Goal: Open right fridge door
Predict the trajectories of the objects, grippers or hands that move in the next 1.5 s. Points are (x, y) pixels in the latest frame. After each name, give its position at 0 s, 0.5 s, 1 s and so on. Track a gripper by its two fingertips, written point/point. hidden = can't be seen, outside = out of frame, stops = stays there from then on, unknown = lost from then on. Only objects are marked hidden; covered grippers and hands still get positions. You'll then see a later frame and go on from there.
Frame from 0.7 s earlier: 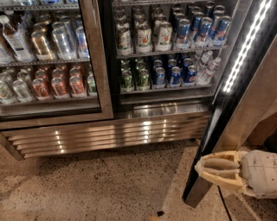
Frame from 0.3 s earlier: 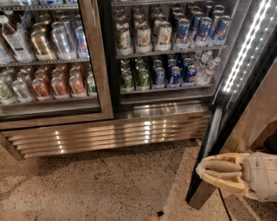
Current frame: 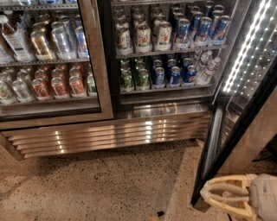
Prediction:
steel-framed glass fridge door: (242, 99) (251, 86) (254, 82) (254, 82)
robot gripper: (201, 190)/(201, 193) outside outside (206, 181)/(205, 184)

